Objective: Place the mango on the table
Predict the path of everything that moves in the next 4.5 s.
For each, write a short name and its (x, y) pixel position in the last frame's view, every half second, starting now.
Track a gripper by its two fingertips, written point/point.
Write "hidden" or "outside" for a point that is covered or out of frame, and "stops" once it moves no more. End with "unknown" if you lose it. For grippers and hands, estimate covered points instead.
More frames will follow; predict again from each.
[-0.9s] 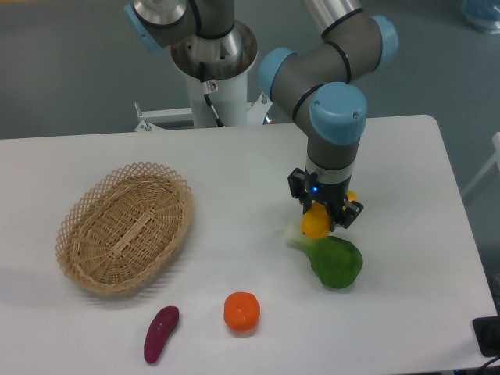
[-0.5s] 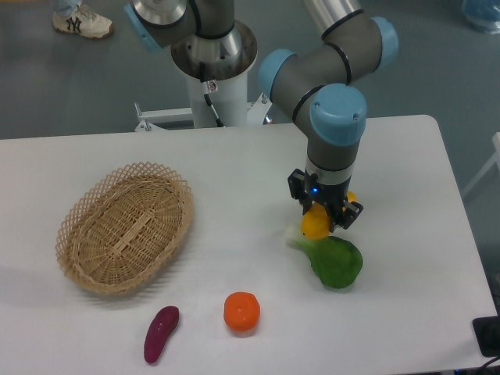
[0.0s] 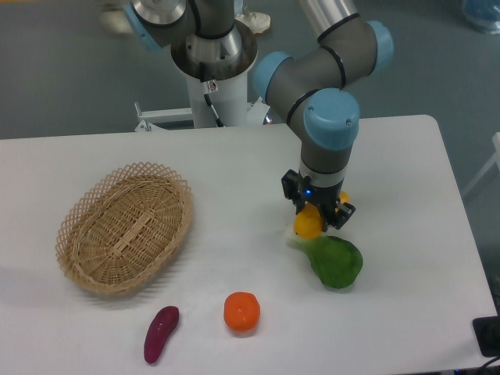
yellow mango: (321, 215) (286, 216) (265, 237) (261, 249) (257, 260) (253, 267) stops
gripper: (315, 223)/(308, 218) (279, 221)/(272, 216) (259, 244)/(252, 240) (251, 264)/(239, 259) (257, 272)/(238, 265) (274, 272)/(234, 258) (291, 267)/(250, 254) (332, 240)/(293, 219) (344, 236)/(308, 212) (347, 224)/(314, 197)

